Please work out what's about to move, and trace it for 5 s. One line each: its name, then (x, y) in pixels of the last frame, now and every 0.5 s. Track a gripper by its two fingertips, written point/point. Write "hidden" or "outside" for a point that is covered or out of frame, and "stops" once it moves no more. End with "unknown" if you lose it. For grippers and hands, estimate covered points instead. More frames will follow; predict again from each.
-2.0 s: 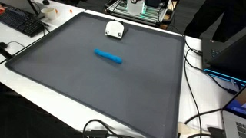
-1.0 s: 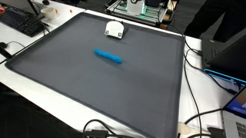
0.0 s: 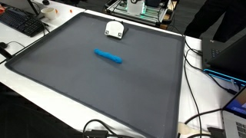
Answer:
white dough scraper: (115, 30) (115, 30) (115, 30) (115, 30) (115, 30) (115, 30) (114, 29) (113, 29) (113, 29) (109, 24) (111, 30)
gripper: outside outside outside/(123, 5) (120, 13)/(121, 20) (121, 20)/(120, 28) (120, 23)/(118, 30) (119, 27)/(118, 31) (117, 30)/(117, 30) (117, 29)/(117, 30) (114, 25)/(114, 25) (119, 26)/(119, 26)

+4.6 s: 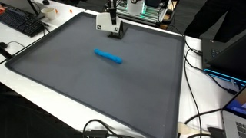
white dough scraper: (108, 23) (112, 31) (114, 39) (113, 47) (112, 53) (112, 55) (112, 57) (112, 57) (111, 58) (112, 56) (113, 54)
gripper: (114, 24)/(114, 24) (120, 28)/(120, 28) (119, 37)/(120, 37) (117, 42)/(117, 42) (115, 48)/(116, 49) (115, 50)/(116, 50) (115, 51)/(116, 51) (115, 51)/(116, 52) (115, 52)/(116, 52) (115, 51)/(116, 51) (117, 49)/(117, 49)

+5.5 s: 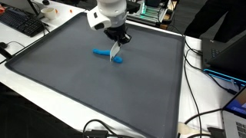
white dough scraper: (115, 51) (114, 45) (111, 44) (110, 46) (109, 49) (108, 50) (108, 51) (108, 52) (108, 51) (109, 48) (110, 44)
gripper: (118, 45)/(119, 45) (117, 39)/(118, 40) (114, 39)/(115, 39) (113, 40)/(114, 40) (111, 43)/(112, 43) (111, 44)/(112, 44) (111, 45)/(112, 45) (111, 46)/(111, 46) (111, 46)/(111, 46) (112, 43)/(113, 43) (113, 39)/(113, 39)

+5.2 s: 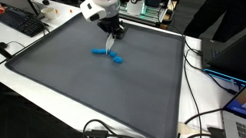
white dough scraper: (110, 43) (108, 43) (106, 44) (105, 46) (104, 48) (104, 49) (103, 50) (103, 50) (103, 48) (102, 47) (101, 45)
gripper: (112, 37)/(113, 37) (111, 36)/(111, 36) (108, 38)/(109, 38) (106, 39)/(107, 40) (106, 41)/(106, 42) (105, 43)/(106, 43) (105, 43)/(106, 43) (105, 43)/(105, 43) (104, 42)/(105, 42) (104, 41)/(105, 41) (103, 38)/(104, 38)

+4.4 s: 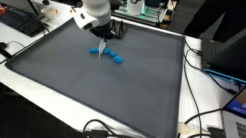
white dough scraper: (102, 47) (101, 45) (99, 45) (97, 46) (95, 47) (95, 48) (95, 49) (94, 48) (94, 46) (95, 43) (99, 34)
gripper: (104, 41)/(105, 41) (103, 39)/(104, 39) (101, 37)/(102, 37) (99, 39)/(99, 39) (97, 41)/(97, 41) (96, 42)/(97, 42) (96, 42)/(97, 42) (95, 41)/(96, 42) (95, 40)/(96, 40) (97, 37)/(98, 37) (101, 29)/(102, 30)

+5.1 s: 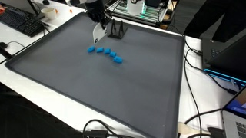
white dough scraper: (100, 33) (107, 27) (113, 23) (115, 24) (116, 25) (115, 26) (116, 27) (115, 27) stops
gripper: (103, 28)/(103, 28) (112, 23)/(113, 23) (120, 20)/(120, 20) (123, 23)/(123, 23) (120, 25)/(120, 25) (121, 26)/(121, 26) (121, 26)/(121, 27) (120, 27)/(120, 28) stops

